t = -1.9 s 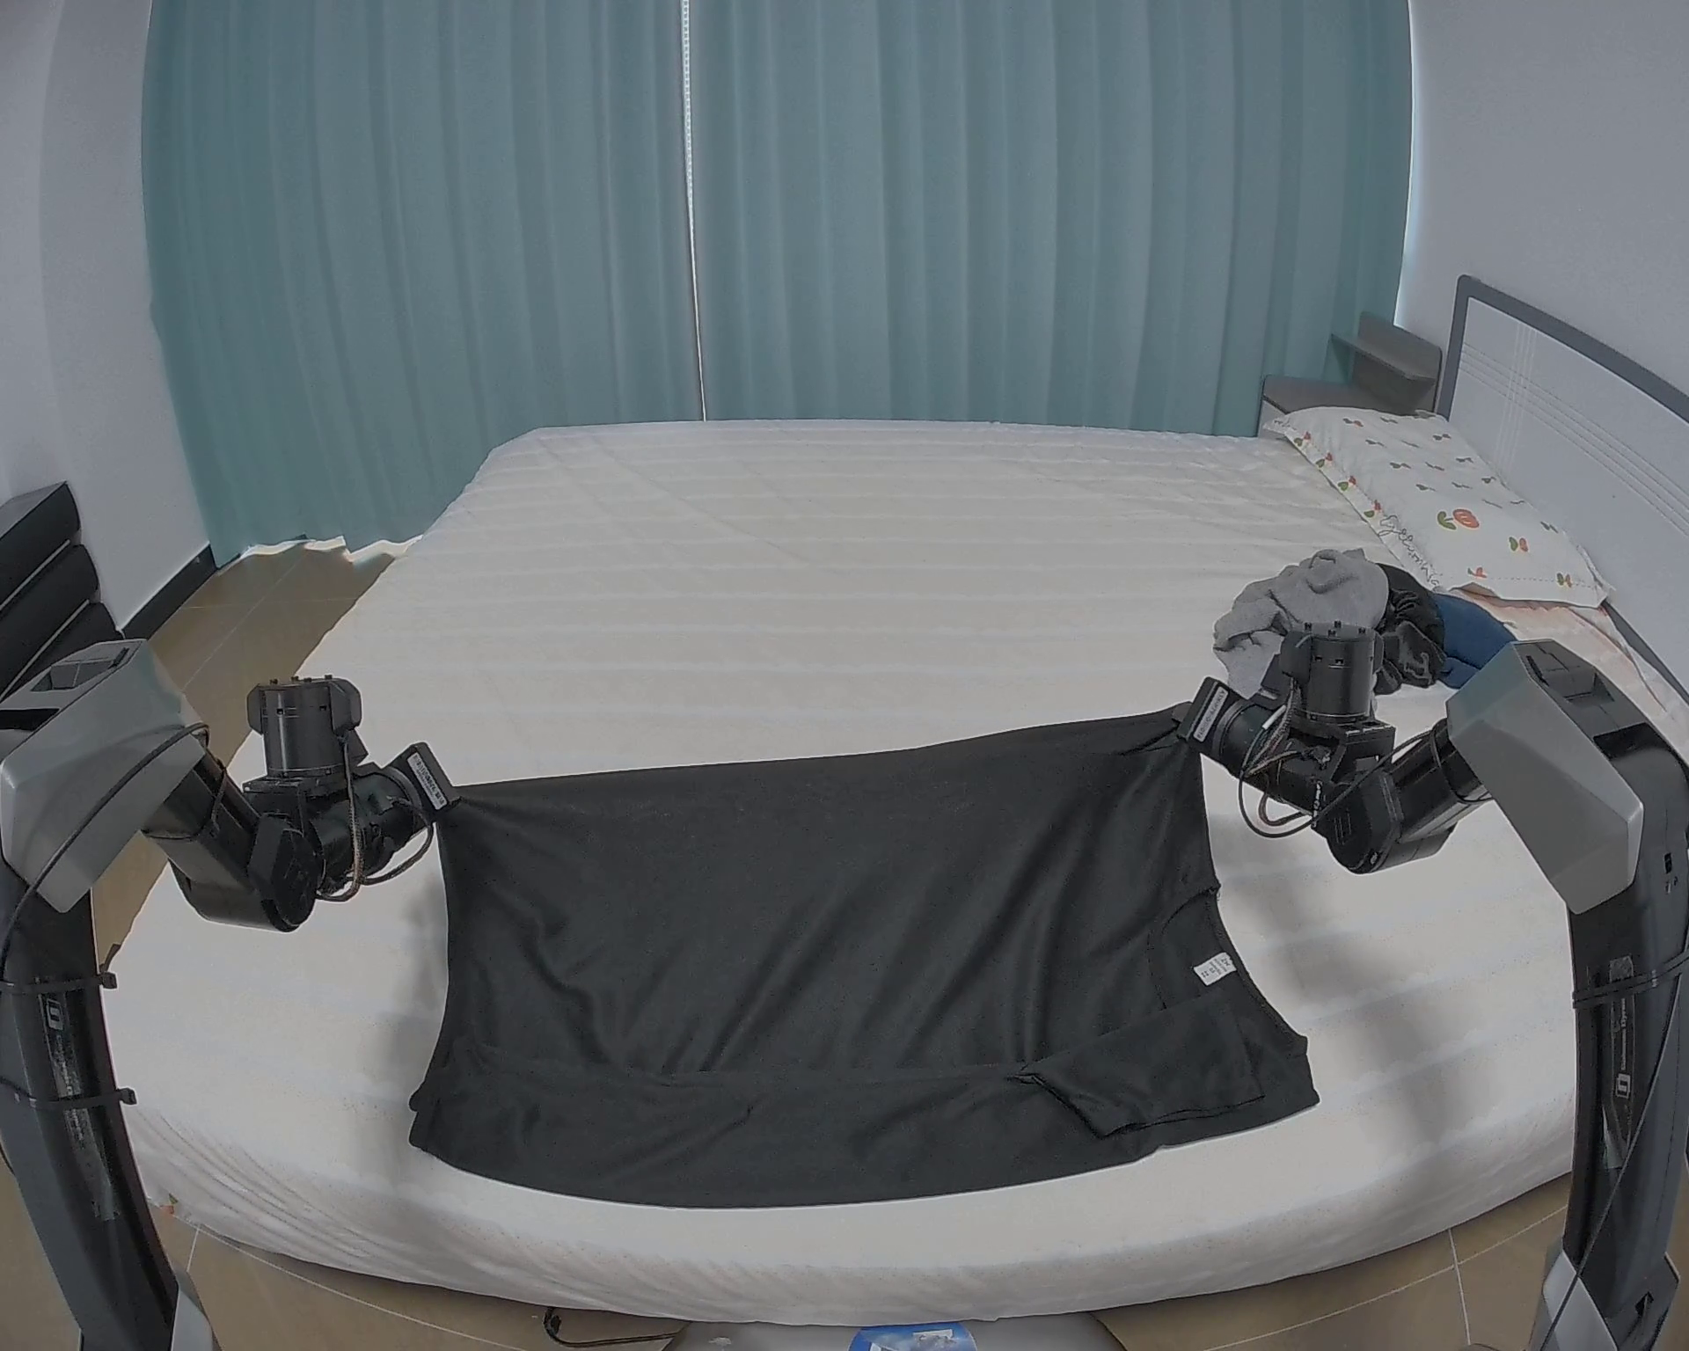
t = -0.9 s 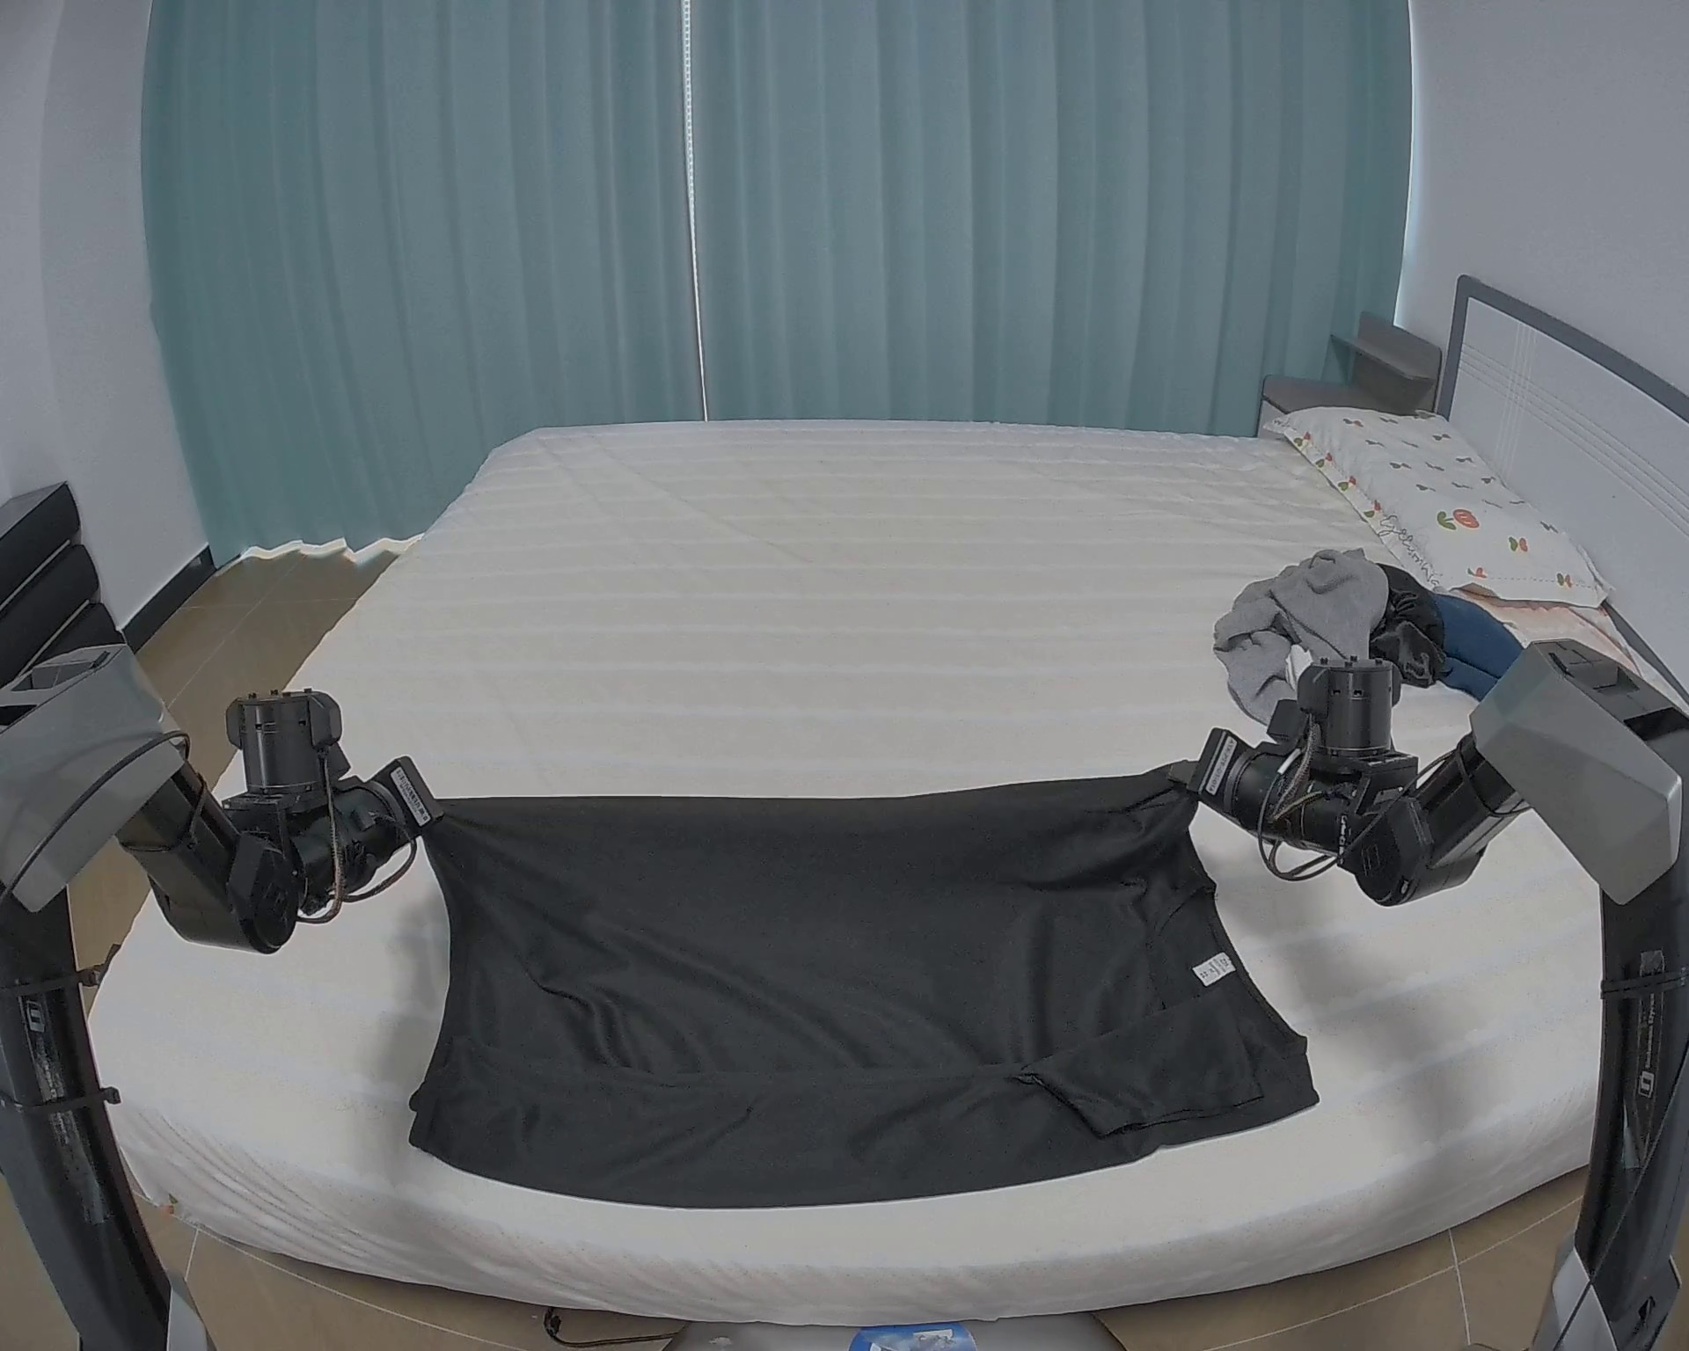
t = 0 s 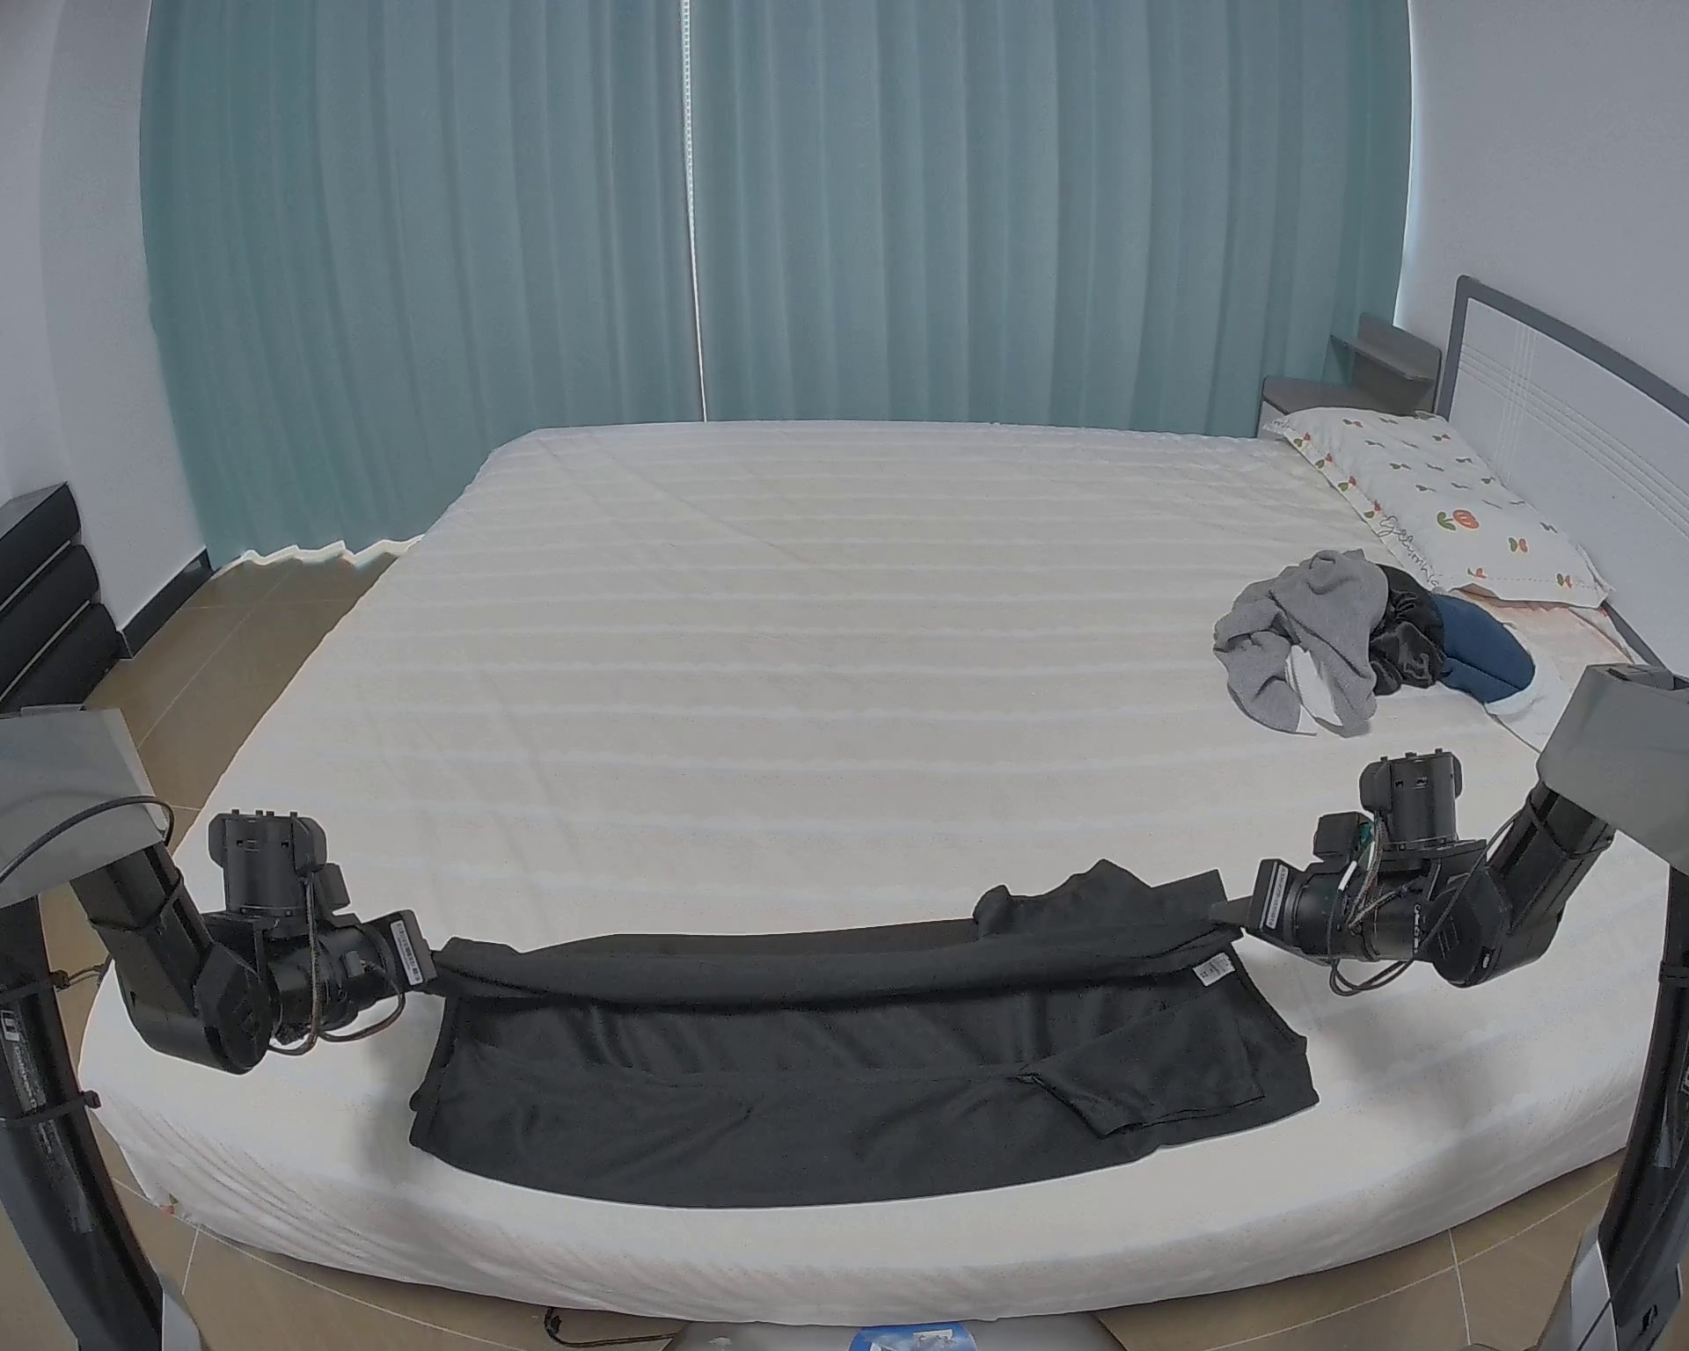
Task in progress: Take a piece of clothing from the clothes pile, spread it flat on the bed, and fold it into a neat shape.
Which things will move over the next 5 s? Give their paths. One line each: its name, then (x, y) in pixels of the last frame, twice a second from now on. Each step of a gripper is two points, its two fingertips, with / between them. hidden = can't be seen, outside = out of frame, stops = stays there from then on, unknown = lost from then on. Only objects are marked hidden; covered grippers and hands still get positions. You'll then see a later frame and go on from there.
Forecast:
robot's left gripper: (416, 959)/(422, 957) (434, 1016)/(440, 1014) (397, 1032)/(495, 1010) (390, 977)/(477, 930) (433, 971)/(492, 930) (434, 934)/(437, 930) (420, 948)/(423, 944) stops
robot's right gripper: (1221, 907)/(1225, 909) (1216, 961)/(1220, 962) (1182, 930)/(1253, 963) (1198, 873)/(1257, 931) (1206, 865)/(1261, 928) (1224, 871)/(1277, 936) (1219, 876)/(1270, 942) (1192, 847)/(1240, 921) (1183, 838)/(1232, 910) (1210, 873)/(1212, 877) (1223, 865)/(1226, 869)

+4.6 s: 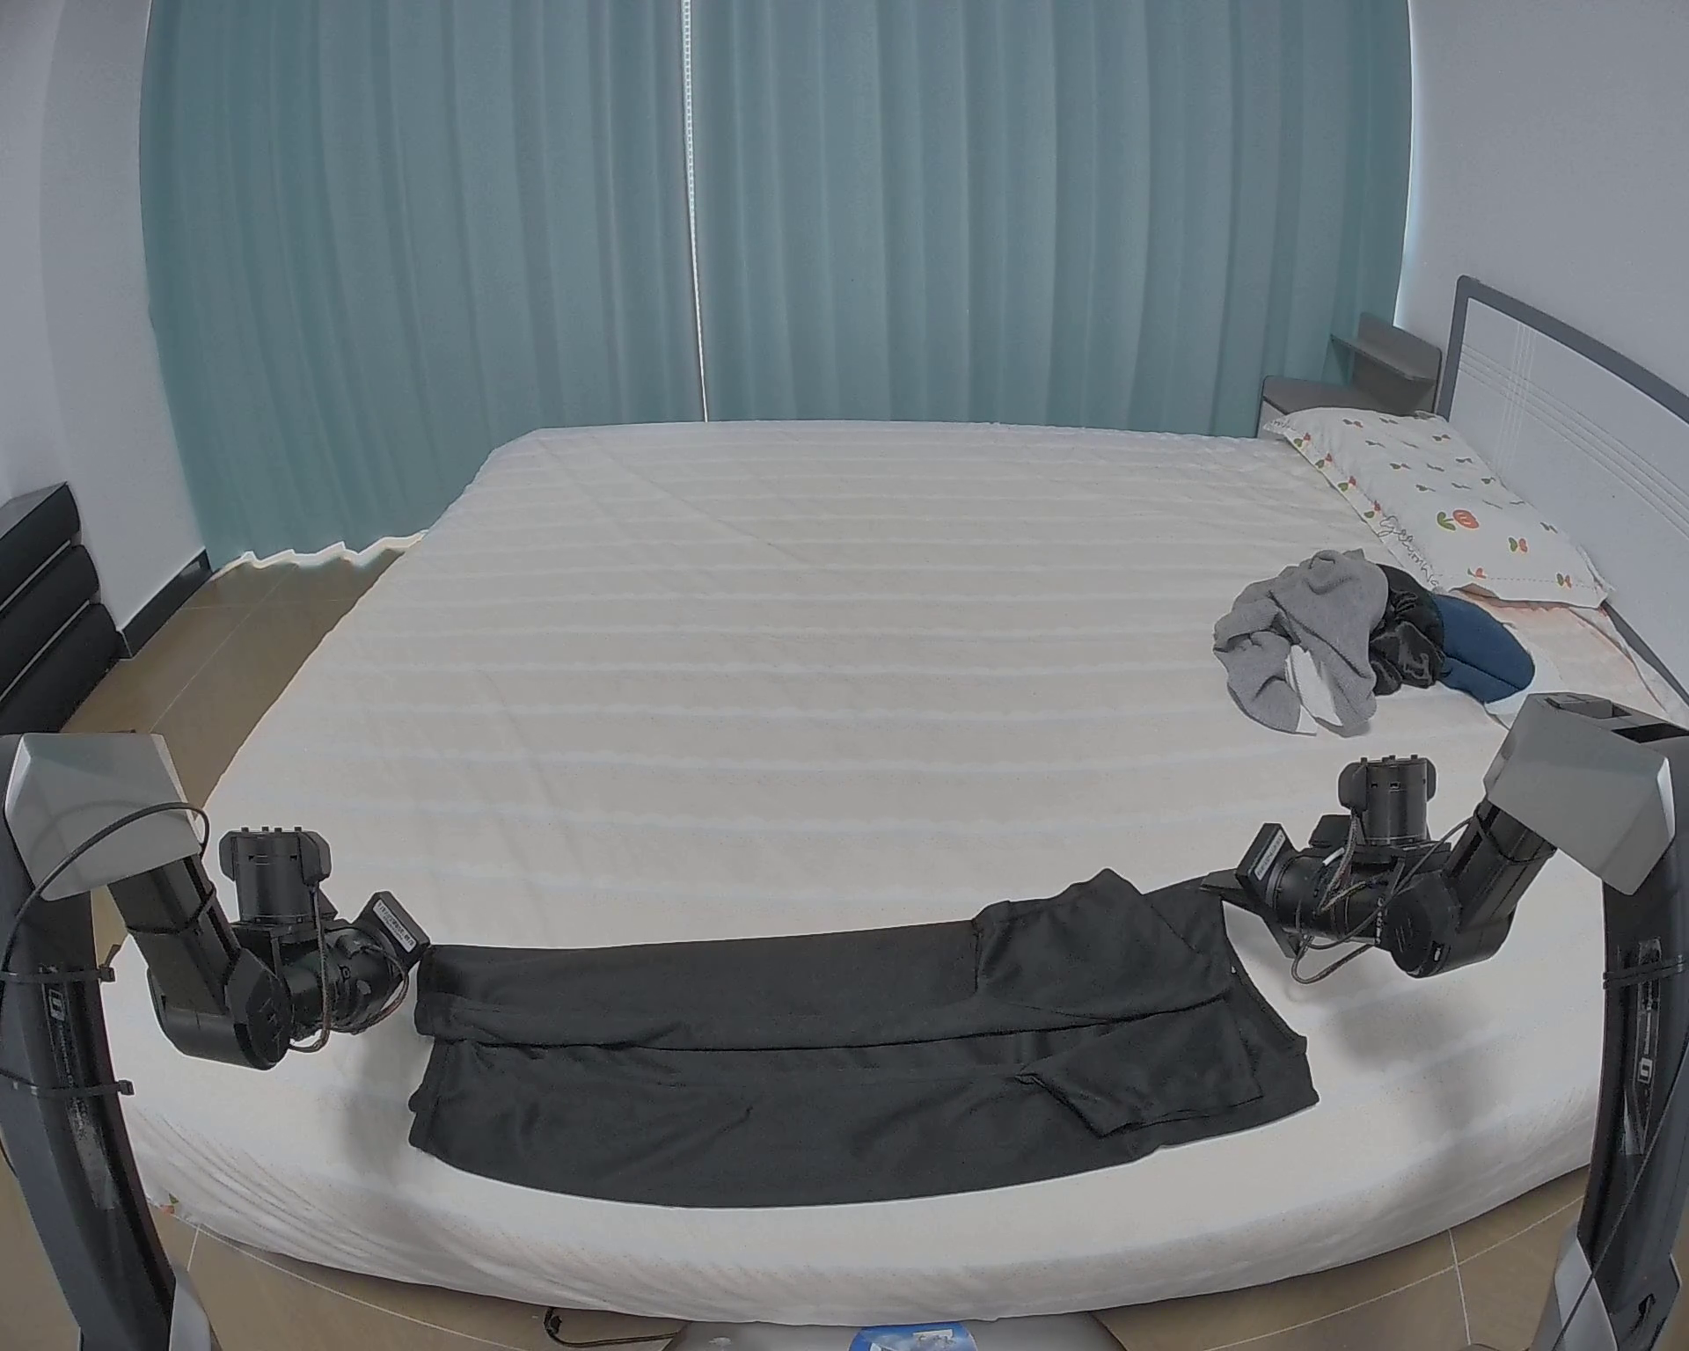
robot's left gripper: (423, 949)/(426, 945) (424, 951)/(427, 946) (396, 983)/(454, 908) (410, 1015)/(483, 951) (428, 998)/(440, 990) (426, 980)/(431, 977) (425, 968)/(430, 964) (426, 969)/(431, 965) (415, 900)/(420, 896) (410, 940)/(415, 937) (433, 1014)/(438, 1013)
robot's right gripper: (1215, 869)/(1217, 873) (1223, 865)/(1225, 869) (1205, 823)/(1251, 897) (1218, 821)/(1265, 898) (1208, 840)/(1260, 916) (1183, 897)/(1253, 965) (1165, 919)/(1241, 979) (1200, 941)/(1204, 945) (1212, 850)/(1215, 854) (1229, 895)/(1233, 899) (1223, 952)/(1228, 956)

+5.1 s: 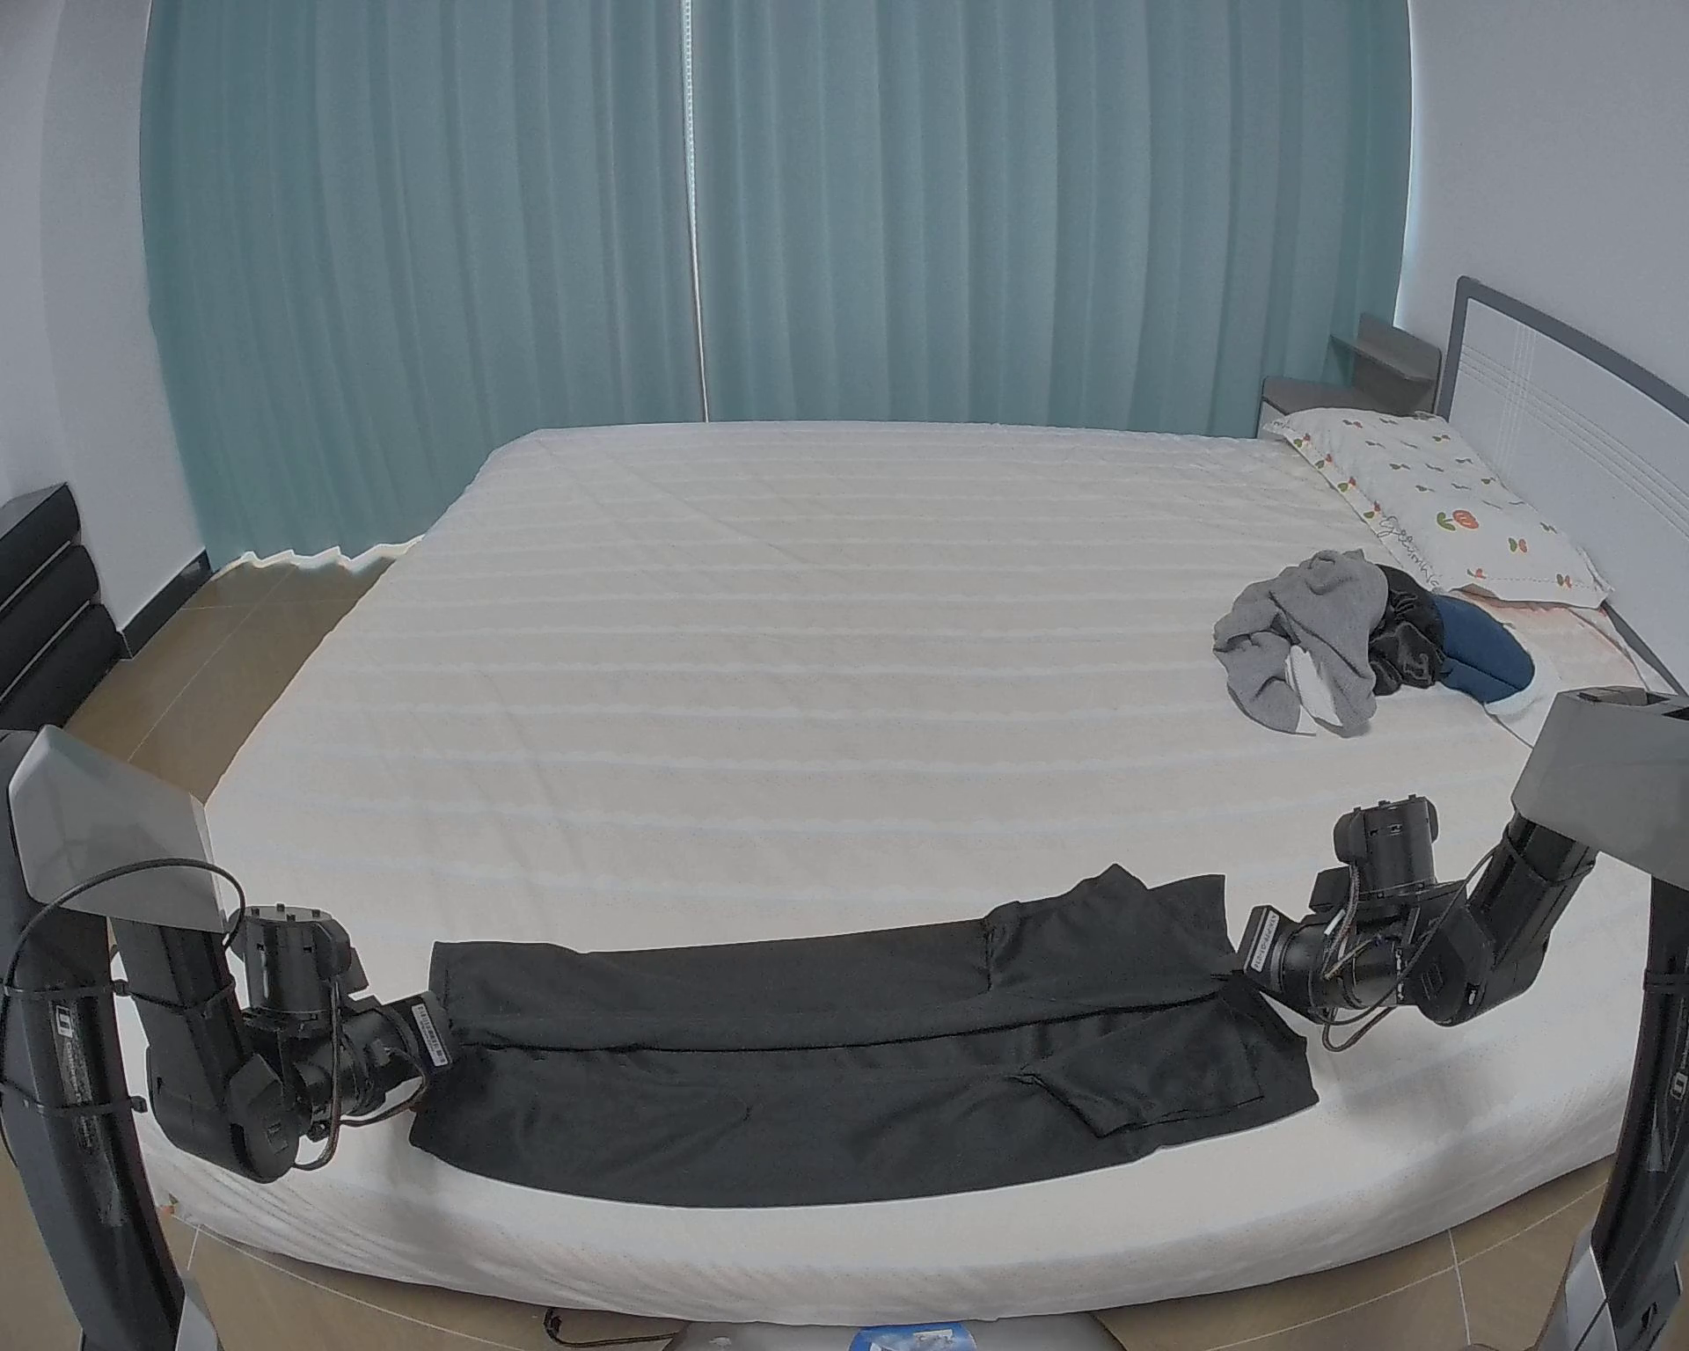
black T-shirt: (866, 1053) (866, 1053) (866, 1053) (866, 1053) (866, 1053) (866, 1053) (866, 1048) (868, 1013) stops
robot's left gripper: (434, 1025)/(443, 1022) (384, 1027)/(479, 999) (405, 1014)/(482, 962) (413, 1015)/(483, 954) (408, 1010)/(478, 948) (399, 1013)/(469, 951) (390, 1074)/(456, 1001) (406, 1070)/(472, 1001) (441, 1087)/(469, 1065) (430, 1113)/(434, 1110) (382, 1112)/(451, 1052)
robot's right gripper: (1219, 957)/(1227, 962) (1183, 886)/(1258, 939) (1139, 881)/(1211, 929) (1172, 935)/(1179, 939) (1196, 948)/(1200, 950) (1177, 890)/(1247, 933) (1217, 914)/(1277, 987) (1222, 929)/(1274, 1013) stops

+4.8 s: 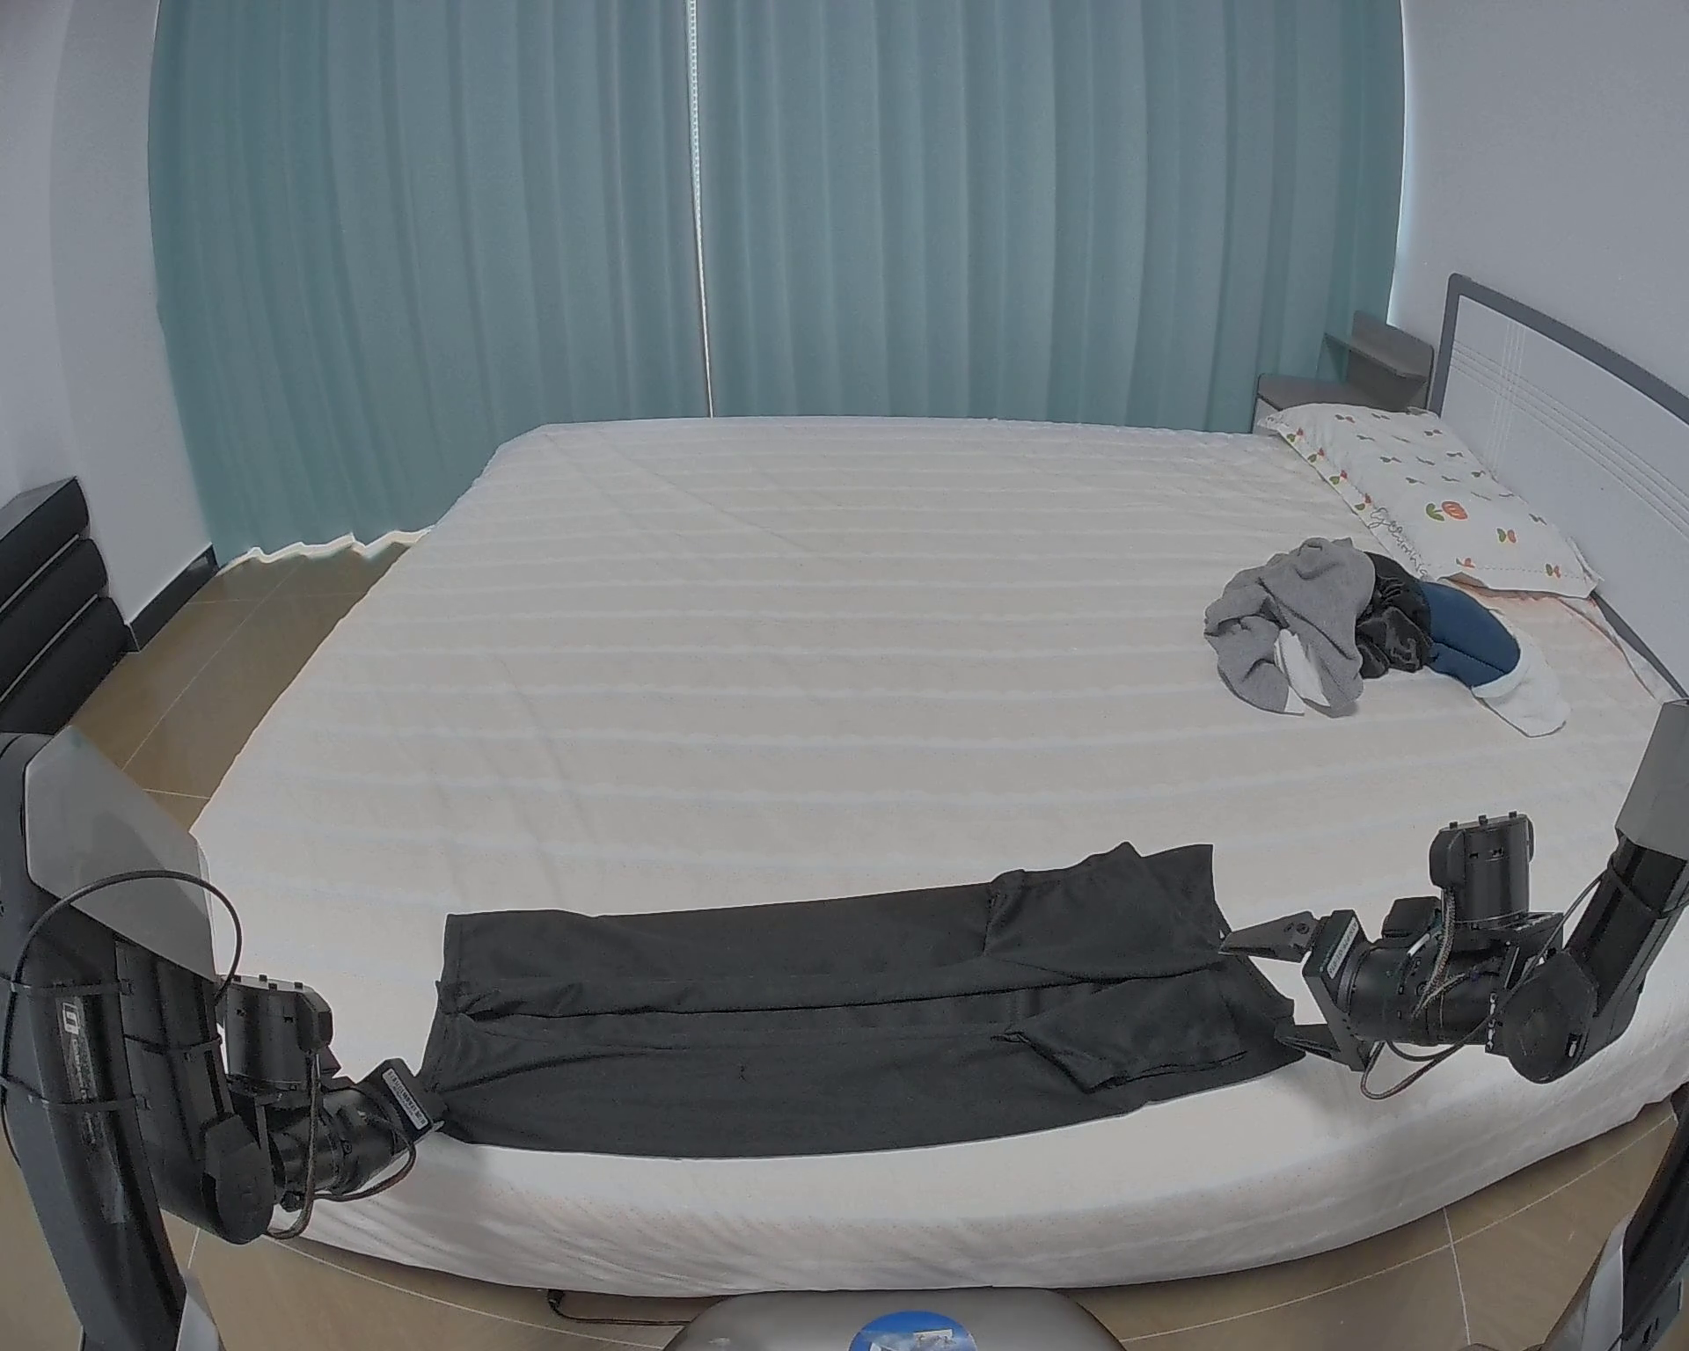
robot's left gripper: (421, 1115)/(441, 1099) (355, 1046)/(420, 978) (405, 1003)/(474, 939) (438, 1032)/(515, 981) (462, 1014)/(470, 1009) stops
robot's right gripper: (1230, 934)/(1281, 1018) (1231, 934)/(1281, 1018) (1227, 941)/(1278, 1025) (1225, 949)/(1277, 1031) (1224, 944)/(1276, 1026) (1220, 935)/(1273, 1012) (1203, 922)/(1261, 984) (1197, 940)/(1255, 995) (1211, 950)/(1246, 983) (1244, 964)/(1247, 967) (1252, 961)/(1255, 964)

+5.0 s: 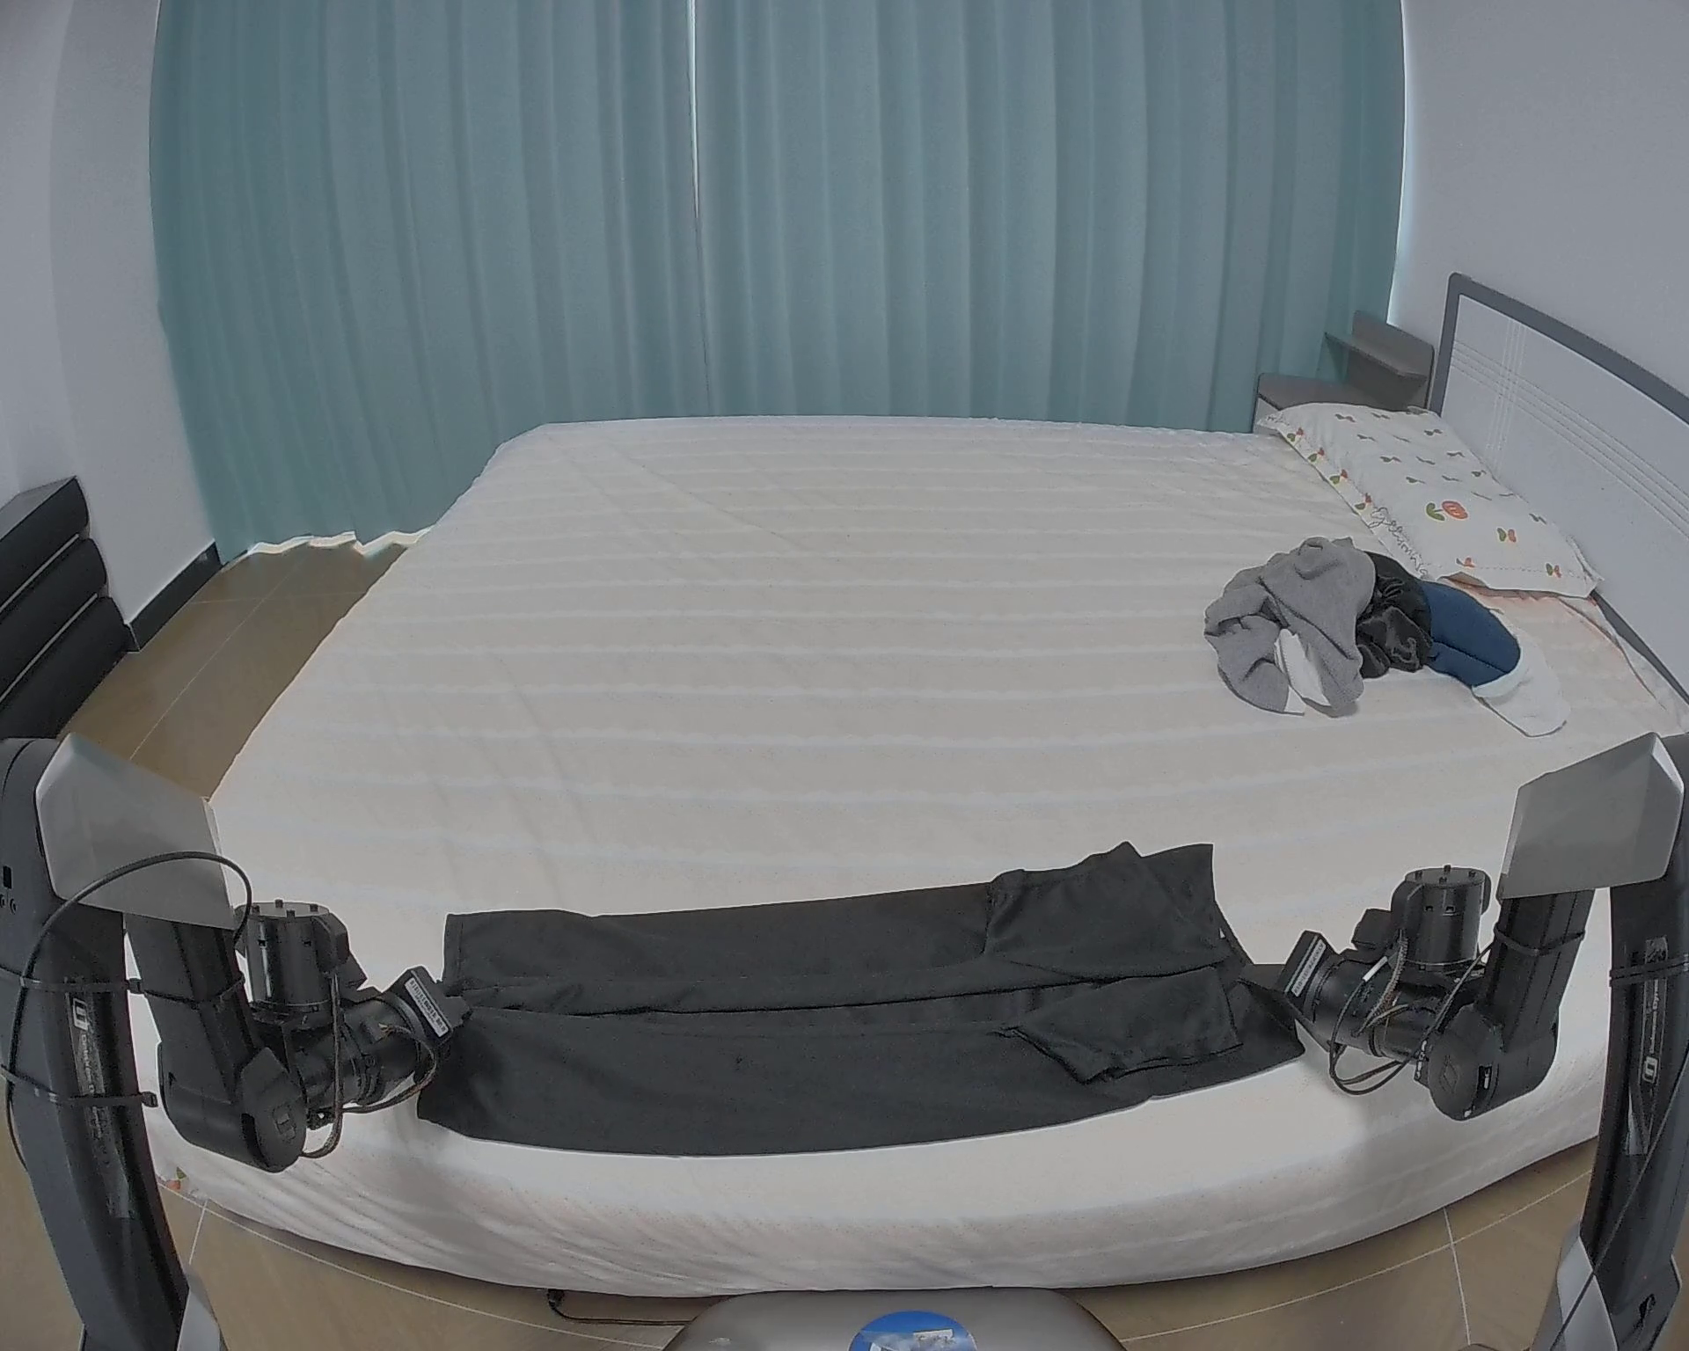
black T-shirt: (866, 1011) (866, 1012) (866, 1013) (866, 1013) (866, 1013) (866, 1011) (866, 985) (866, 968) (840, 964) (790, 963) (740, 966)
robot's left gripper: (457, 1010)/(462, 1005) (414, 1033)/(481, 971) (398, 1002)/(467, 945) (436, 1008)/(522, 976) (469, 1010)/(508, 996) (476, 989)/(484, 986) (474, 959)/(481, 956) (489, 935)/(496, 931) (530, 927)/(538, 923) (597, 901)/(606, 897) (690, 849)/(700, 843)
robot's right gripper: (1252, 961)/(1255, 964) (1234, 923)/(1284, 983) (1255, 903)/(1297, 974) (1246, 914)/(1289, 984) (1243, 918)/(1287, 987) (1259, 909)/(1301, 980) (1276, 884)/(1314, 957) (1274, 890)/(1312, 963) stops

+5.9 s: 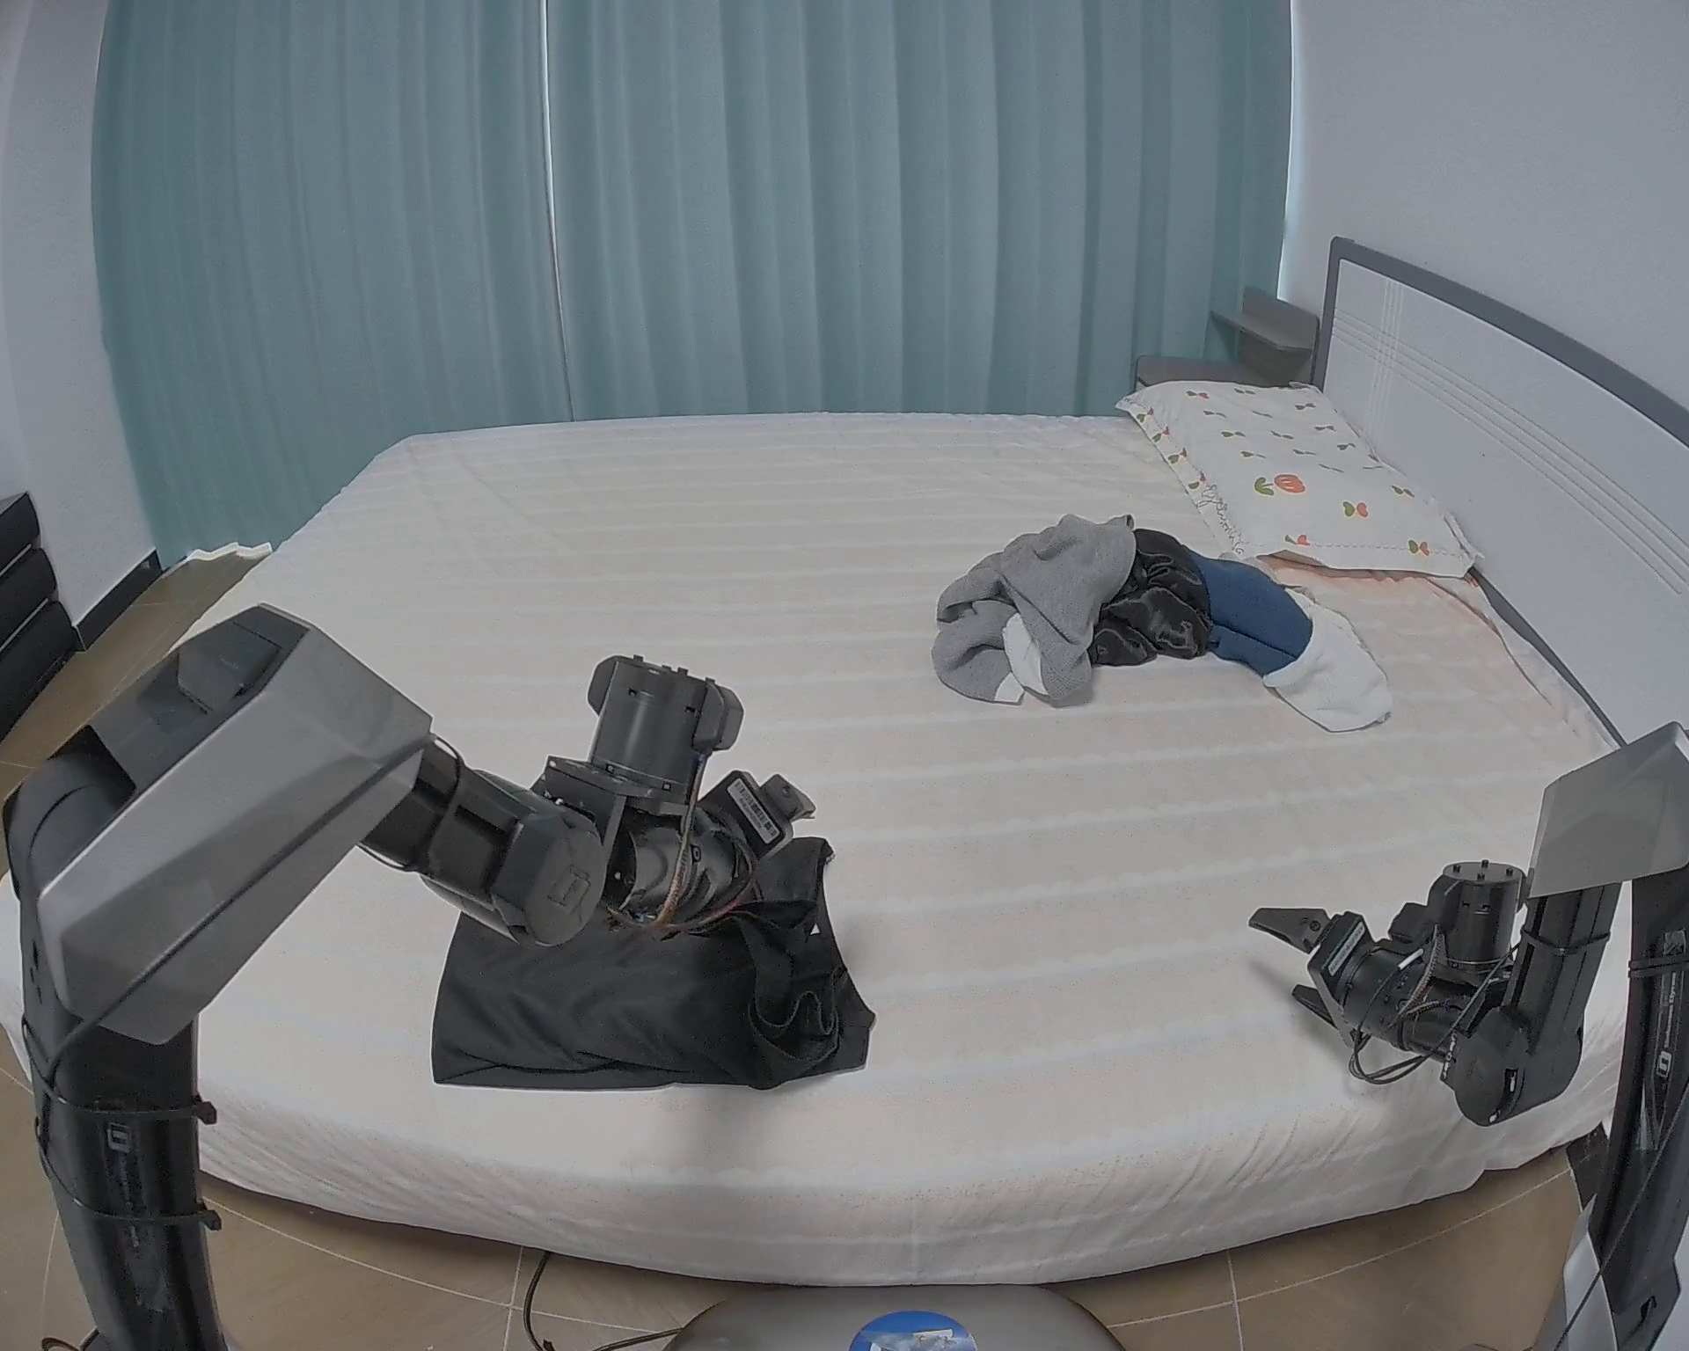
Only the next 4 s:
black T-shirt: (654, 971) (654, 971) (710, 973) (794, 976) (872, 979) (918, 982) (919, 1007) (922, 1050) (924, 1058)
robot's left gripper: (704, 888)/(803, 804) (640, 884)/(713, 777) (542, 919)/(585, 806) (536, 945)/(578, 836) (537, 955)/(580, 846) (539, 956)/(582, 848) stops
robot's right gripper: (1261, 908)/(1301, 979) (1242, 911)/(1284, 981) (1172, 921)/(1227, 985) (1088, 882)/(1154, 944) (1030, 839)/(1100, 902) (918, 874)/(1010, 931) (921, 874)/(1023, 917) (995, 846)/(1091, 895) (1009, 831)/(1099, 877)

